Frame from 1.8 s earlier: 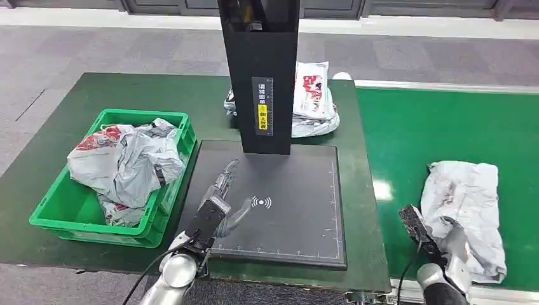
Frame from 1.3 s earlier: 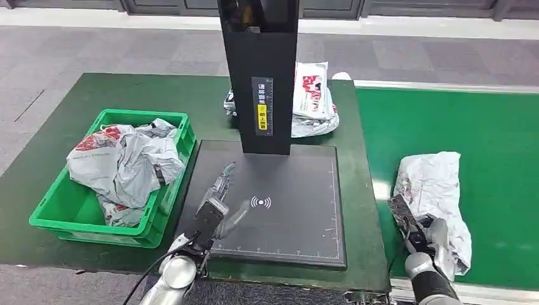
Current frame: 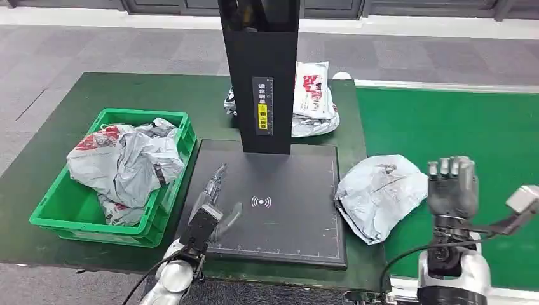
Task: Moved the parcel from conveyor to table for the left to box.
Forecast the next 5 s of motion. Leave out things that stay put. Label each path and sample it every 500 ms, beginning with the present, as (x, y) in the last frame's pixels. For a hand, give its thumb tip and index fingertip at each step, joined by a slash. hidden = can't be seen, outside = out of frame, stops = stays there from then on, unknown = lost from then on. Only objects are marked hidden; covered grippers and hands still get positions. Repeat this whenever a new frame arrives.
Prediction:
white plastic parcel: (382, 197) (385, 197) (384, 197) (381, 198) (381, 198) (382, 198) (382, 197) (374, 194) (341, 178) (308, 171) (270, 178)
left robot hand: (239, 204)/(226, 164) (241, 201)/(226, 162) (228, 205)/(211, 168) (225, 207)/(208, 170) (225, 206)/(207, 170) (229, 203)/(213, 166) (233, 203)/(218, 167) (233, 202)/(218, 166) (230, 201)/(215, 164) (227, 201)/(211, 163) (227, 199)/(210, 163)
right robot hand: (472, 163)/(464, 158) (359, 150)/(344, 136) (356, 144)/(346, 131) (398, 154)/(409, 144) (409, 155)/(421, 140) (387, 170)/(393, 155) (377, 175)/(373, 168) (372, 178)/(368, 170) (348, 161)/(347, 157) (327, 137)/(318, 142) (283, 163)/(287, 155)

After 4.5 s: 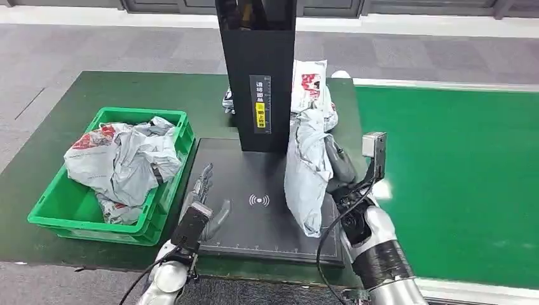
white plastic parcel: (308, 171) (270, 178) (269, 180) (266, 180) (266, 178) (265, 178) (263, 177) (255, 174) (237, 139) (184, 110) (109, 95)
left robot hand: (227, 201)/(211, 163) (227, 199)/(210, 163) (226, 200)/(209, 164) (227, 204)/(211, 167) (236, 209)/(227, 170) (242, 199)/(237, 171) (247, 189)/(248, 171) (240, 177)/(241, 163) (202, 145)/(199, 131) (131, 117)/(125, 105) (47, 100)/(38, 90)
right robot hand: (327, 137)/(318, 142) (283, 163)/(287, 155) (275, 177)/(278, 167) (297, 156)/(294, 143) (340, 141)/(331, 112) (370, 154)/(357, 119) (400, 167)/(384, 125) (419, 179)/(402, 135) (444, 200)/(430, 154) (455, 210)/(442, 164) (453, 211)/(440, 166)

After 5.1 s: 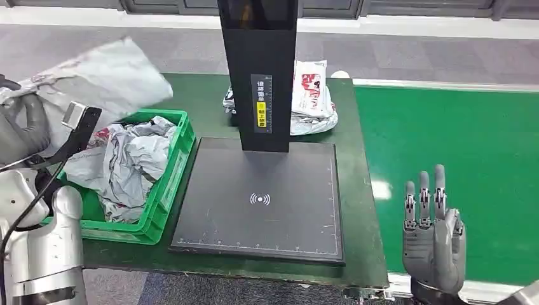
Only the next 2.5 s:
white plastic parcel: (94, 93) (97, 123) (125, 130) (135, 127) (139, 130) (141, 133)
left robot hand: (30, 96)/(20, 87) (32, 93)/(24, 84) (70, 107)/(64, 98) (86, 125)/(73, 112) (105, 125)/(79, 101) (121, 125)/(84, 93)
right robot hand: (453, 211)/(440, 166) (447, 207)/(434, 164) (444, 206)/(430, 164) (441, 205)/(427, 164) stops

